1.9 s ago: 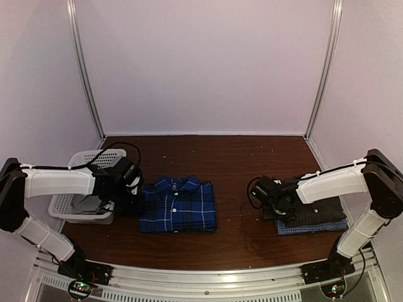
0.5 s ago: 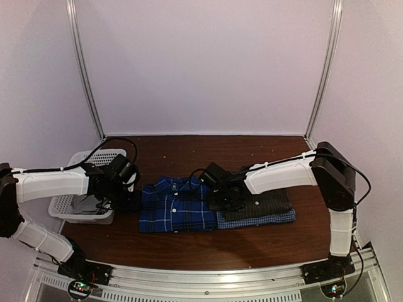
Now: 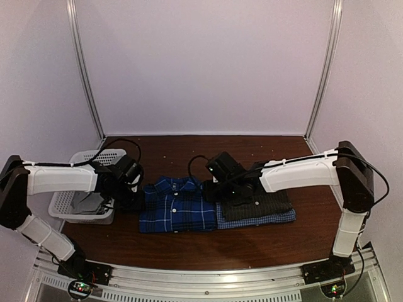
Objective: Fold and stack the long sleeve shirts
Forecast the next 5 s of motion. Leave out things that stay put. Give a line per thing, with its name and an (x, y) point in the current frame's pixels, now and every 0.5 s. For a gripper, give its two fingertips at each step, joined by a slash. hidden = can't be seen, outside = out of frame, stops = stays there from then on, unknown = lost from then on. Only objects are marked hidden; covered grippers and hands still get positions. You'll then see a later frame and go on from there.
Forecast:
blue plaid shirt: (178, 206) (178, 206) (175, 205) (173, 205) (174, 202) (179, 186) (222, 169) (255, 177) (256, 186) (256, 189) (255, 189)
left gripper: (145, 208)/(145, 199) (154, 209)/(154, 201) (153, 208)/(153, 202) (152, 207)/(152, 202) (152, 201)/(152, 197) (158, 177)/(158, 173) (195, 165)/(195, 162) (229, 172)/(229, 168) (229, 185)/(229, 182) (229, 191)/(229, 187) (229, 193)/(229, 188)
right gripper: (205, 198)/(202, 186) (204, 206)/(203, 197) (202, 206)/(201, 199) (199, 205)/(199, 201) (197, 200)/(197, 196) (195, 182)/(195, 178) (242, 161)/(242, 157) (274, 169)/(274, 165) (278, 178)/(278, 174) (284, 174)/(284, 169) (279, 195)/(278, 189)

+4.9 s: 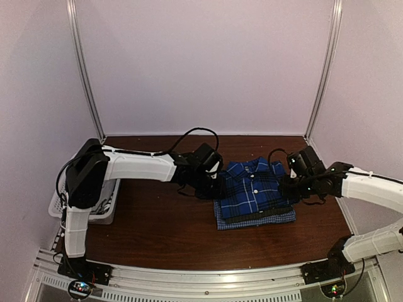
blue plaid shirt: (256, 189) (253, 190) (253, 190) (254, 189) (253, 186) (244, 172) (236, 154) (230, 139) (229, 136) stops
dark pinstriped shirt: (255, 198) (255, 198) (255, 198) (255, 198) (253, 195) (244, 179) (236, 161) (230, 146) (230, 142) stops
blue small-check shirt: (253, 203) (253, 203) (253, 203) (253, 203) (251, 201) (242, 185) (234, 166) (229, 151) (229, 147) stops
left gripper: (229, 193)/(229, 188) (229, 194)/(229, 187) (227, 188)/(227, 176) (213, 179)/(211, 171) (198, 171)/(196, 166) (187, 168)/(185, 164) (181, 168)/(178, 164) (174, 168)/(172, 164) (171, 168)/(168, 164) stops
right gripper: (279, 192)/(278, 186) (279, 204)/(279, 199) (268, 208)/(268, 203) (262, 219)/(261, 212) (253, 225)/(252, 218) (239, 208)/(238, 202) (231, 185)/(230, 179) (226, 167)/(225, 162) (225, 163)/(224, 158) (224, 163)/(223, 157) (225, 168)/(224, 162)

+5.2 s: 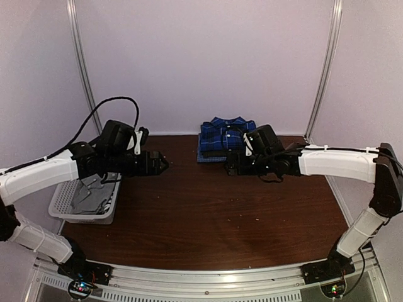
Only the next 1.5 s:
left gripper: (169, 167)/(166, 162) (163, 169)/(161, 165) (158, 169)/(156, 165) (156, 168)/(154, 164)
right gripper: (225, 169)/(225, 163) (237, 170)/(236, 163) (245, 166)/(244, 159) (248, 166)/(246, 159)

